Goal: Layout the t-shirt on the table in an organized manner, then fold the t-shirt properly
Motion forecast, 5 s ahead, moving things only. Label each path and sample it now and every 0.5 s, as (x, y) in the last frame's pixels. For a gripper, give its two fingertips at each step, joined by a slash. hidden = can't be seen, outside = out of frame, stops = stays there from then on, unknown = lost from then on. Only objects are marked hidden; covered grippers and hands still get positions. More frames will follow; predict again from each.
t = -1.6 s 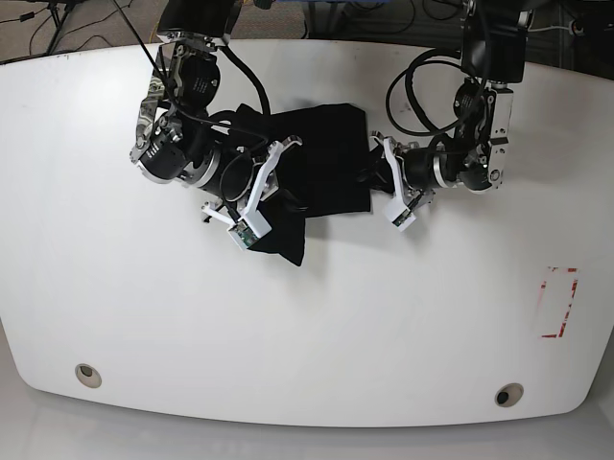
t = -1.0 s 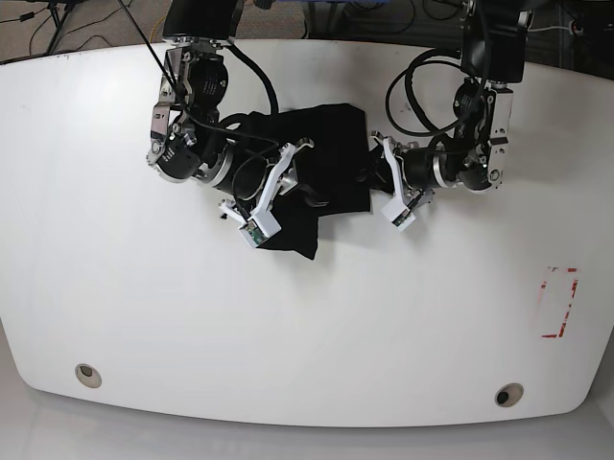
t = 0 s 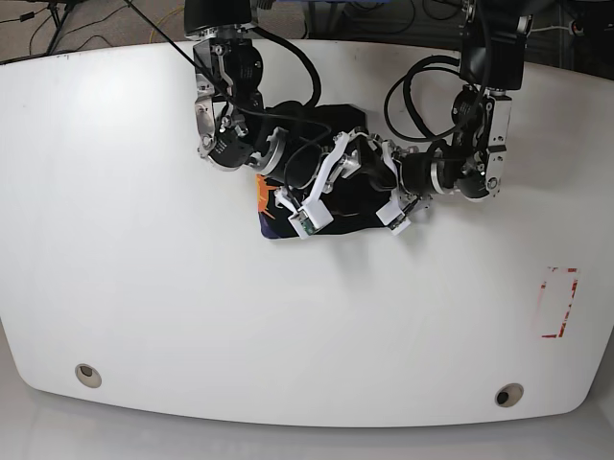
black t-shirt with orange print: (321, 175) (328, 180) (341, 187) (354, 193) (353, 193) (353, 193) (353, 193) (340, 193) (318, 194) (296, 195) (293, 199)
robot's left gripper: (360, 182)/(353, 176) (356, 184)/(349, 179) (391, 203)/(369, 186) (423, 232)/(397, 213) (481, 276)/(452, 256) (403, 260)/(375, 239) (359, 187)/(348, 178) (368, 162)/(358, 153) (372, 163)/(362, 154) (347, 195)/(339, 185) (349, 239)/(341, 229)
robot's right gripper: (386, 191)/(356, 211) (355, 190)/(324, 213) (337, 177)/(307, 200) (333, 175)/(304, 199) (328, 179)/(299, 204) (323, 223)/(294, 245) (304, 267)/(290, 275) (334, 239)/(321, 246) (297, 225)/(285, 230) (248, 194)/(237, 198) (251, 170)/(239, 175)

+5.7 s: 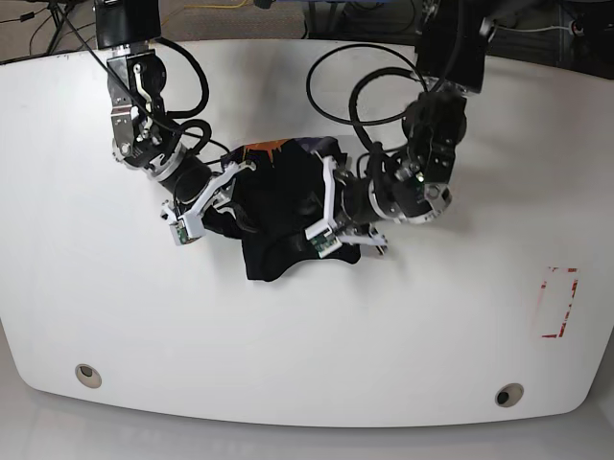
black t-shirt with orange print: (291, 206) (295, 196) (300, 189) (307, 191) (308, 188) (298, 180) (360, 180) (440, 183) (509, 177) (553, 165) (571, 163)
robot's left gripper: (312, 228)/(303, 216) (303, 181)/(294, 170) (323, 172)/(315, 161) (334, 222)/(325, 209) (289, 257)/(278, 246) (286, 219)/(275, 212) (307, 210)/(296, 203) (409, 219)/(399, 211) (496, 202)/(486, 195) (549, 193)/(539, 186) (575, 209)/(565, 202)
robot's right gripper: (257, 230)/(243, 236) (247, 223)/(234, 226) (240, 220)/(228, 222) (243, 230)/(230, 234) (196, 246)/(181, 250) (182, 246)/(168, 249) (184, 241)/(169, 244) (185, 235)/(170, 238) stops

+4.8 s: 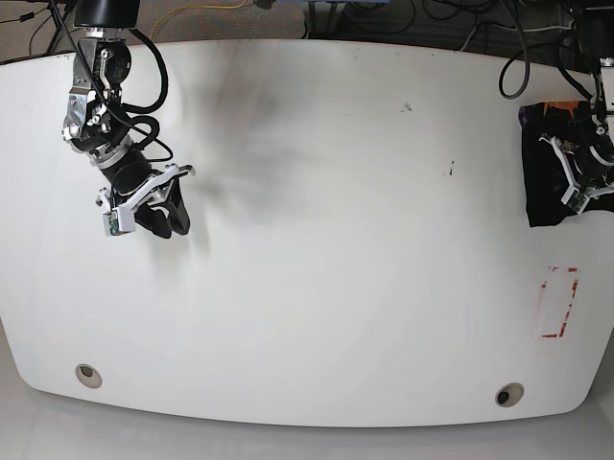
black t-shirt with orange print: (570, 163) (572, 164) (579, 158) (586, 153) (591, 149) stops
robot's left gripper: (564, 201)/(555, 194) (592, 235)/(582, 229) (564, 175)/(553, 170) (573, 158)/(562, 154) (598, 153)/(587, 149) (577, 223)/(565, 218) (480, 225)/(467, 220) (438, 137)/(425, 131) (442, 47)/(429, 41) outside outside
robot's right gripper: (186, 234)/(171, 238) (188, 233)/(173, 237) (188, 233)/(173, 237) (188, 233)/(173, 237) (189, 227)/(174, 231) (198, 227)/(183, 231) (211, 201)/(194, 207) (193, 134)/(176, 138) (198, 51)/(182, 56) outside outside

